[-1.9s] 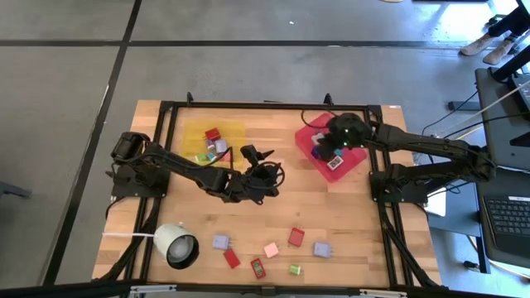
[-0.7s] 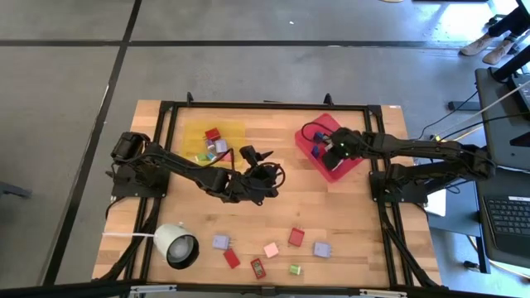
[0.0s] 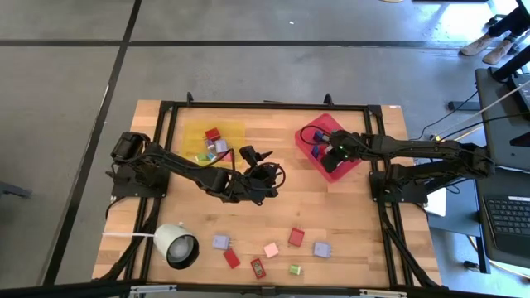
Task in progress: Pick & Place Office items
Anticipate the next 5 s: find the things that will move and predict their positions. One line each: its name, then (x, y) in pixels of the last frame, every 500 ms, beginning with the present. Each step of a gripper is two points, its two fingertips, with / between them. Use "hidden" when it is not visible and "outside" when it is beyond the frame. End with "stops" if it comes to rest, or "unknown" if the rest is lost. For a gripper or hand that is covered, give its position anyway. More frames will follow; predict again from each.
robot's left gripper: (272, 152)/(278, 163) (275, 159)/(280, 171) (262, 214)/(261, 226) (239, 234)/(237, 247) (225, 232)/(225, 248) (224, 230)/(223, 250) (223, 226)/(223, 245) (226, 223)/(228, 234) (237, 181)/(242, 192) (228, 139)/(236, 150) (215, 127)/(223, 137)
robot's right gripper: (327, 153)/(330, 151) (327, 153)/(331, 149) (324, 155)/(334, 147) (325, 153)/(334, 147) (325, 153)/(334, 147) (325, 153)/(334, 147) (324, 153)/(334, 147) (324, 153)/(334, 147) (318, 144)/(328, 139) (309, 135)/(318, 130) (294, 155)/(296, 144)

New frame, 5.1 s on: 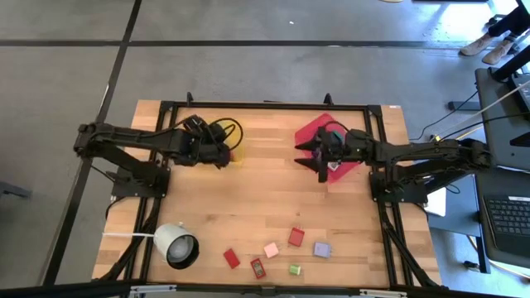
red charger plug: (296, 237) (296, 237) (296, 237) (296, 237) (296, 237) (296, 237) (296, 237) (296, 237) (296, 237) (291, 221) (285, 206)
robot's left gripper: (214, 128)/(222, 138) (225, 131)/(232, 139) (219, 138)/(226, 145) (217, 140)/(225, 147) (222, 134)/(231, 142) (240, 147)/(243, 158) (242, 159)/(243, 171) stops
robot's right gripper: (294, 160)/(295, 147) (296, 181)/(294, 167) (300, 199)/(296, 184) (301, 200)/(296, 185) (301, 200)/(296, 185) (304, 199)/(304, 187) (310, 227)/(306, 213) (300, 252)/(290, 240) (301, 244)/(291, 233) (301, 235)/(292, 225) (295, 219)/(290, 208)

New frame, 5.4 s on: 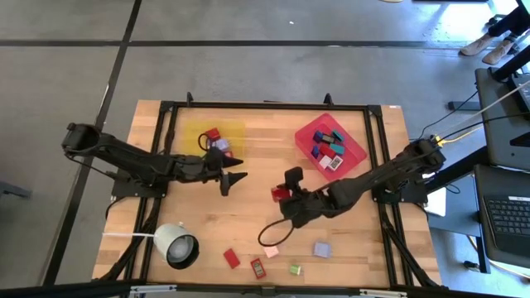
red charger plug: (281, 194) (273, 182) (267, 172) (266, 168) (267, 168) (267, 168) (267, 163) (256, 150) (232, 141) hidden hidden
robot's left gripper: (243, 162)/(248, 173) (252, 166)/(254, 178) (257, 161)/(259, 172) (271, 163)/(275, 174) (271, 164)/(274, 170) (272, 166)/(274, 171) (271, 161)/(273, 166) (260, 147)/(264, 151) (225, 139)/(231, 143) (215, 140)/(221, 143) (213, 138)/(223, 144)
robot's right gripper: (280, 199)/(278, 186) (273, 177)/(273, 165) (265, 177)/(265, 164) (263, 174)/(264, 161) (266, 173)/(267, 160) (266, 176)/(266, 161) (276, 173)/(279, 155) (309, 191)/(312, 172) (317, 203)/(321, 185) (314, 221)/(317, 202) (315, 225)/(318, 205)

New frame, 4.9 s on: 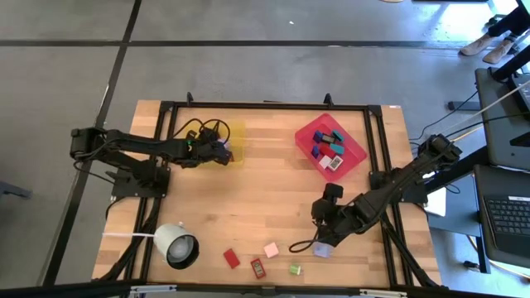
lavender charger plug: (322, 249) (322, 249) (322, 249) hidden hidden hidden (284, 185) (271, 172) (263, 170) (258, 167) (256, 165)
robot's left gripper: (214, 139)/(222, 144) (218, 135)/(228, 140) (222, 137)/(231, 144) (229, 134)/(237, 142) (233, 134)/(241, 143) (236, 138)/(243, 146) (245, 144)/(251, 153) (254, 155)/(256, 166) (254, 157)/(257, 166) stops
robot's right gripper: (314, 222)/(317, 202) (324, 247)/(325, 227) (317, 255)/(318, 236) (317, 255)/(321, 237) (318, 250)/(320, 238) (296, 240)/(297, 227) (277, 187)/(281, 176) (267, 171)/(271, 160) (257, 174)/(259, 163) (251, 169)/(254, 157) (248, 168)/(251, 156)

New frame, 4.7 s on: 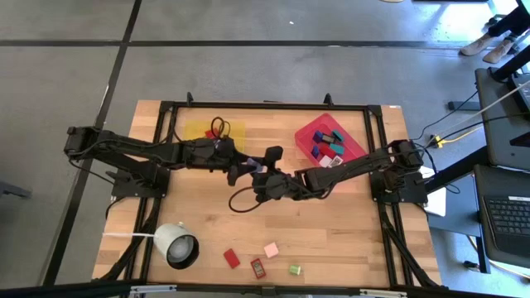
lavender charger plug: (256, 166) (257, 165) (257, 164) (258, 162) (255, 151) (232, 136) (217, 137) hidden hidden hidden hidden
robot's left gripper: (254, 160)/(257, 168) (255, 163)/(258, 168) (256, 162)/(258, 165) (256, 160)/(258, 164) (254, 150)/(256, 153) (232, 136)/(236, 139) (206, 132)/(212, 135) (204, 139)/(210, 142) (201, 142)/(208, 146) (209, 132)/(218, 138) (225, 130)/(233, 137)
robot's right gripper: (249, 170)/(252, 158) (249, 168)/(251, 156) (250, 170)/(253, 155) (258, 170)/(260, 154) (295, 180)/(302, 163) (306, 219)/(311, 201) (308, 235)/(313, 217) (306, 242)/(311, 223) (305, 244)/(309, 226) (303, 247)/(308, 228) (296, 261)/(299, 243)

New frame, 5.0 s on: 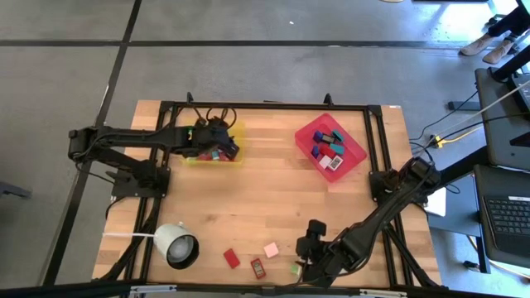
small green charger plug: (295, 269) (295, 269) (295, 269) (295, 269) (294, 269) (283, 266) (270, 248) (265, 216) (259, 204) (254, 194) (254, 192)
robot's left gripper: (225, 130)/(233, 137) (237, 136)/(244, 144) (240, 145)/(247, 154) (240, 151)/(246, 160) (240, 151)/(246, 160) (240, 153)/(246, 162) (256, 177)/(256, 188) (258, 193)/(255, 206) (257, 183)/(258, 197) stops
robot's right gripper: (296, 261)/(299, 243) (295, 269)/(297, 250) (297, 277)/(301, 259) (295, 274)/(298, 256) (295, 269)/(296, 259) (279, 274)/(280, 265) (270, 251)/(272, 241) (264, 216)/(267, 208) (262, 205)/(264, 197) (255, 197)/(257, 189) (255, 195)/(258, 188)

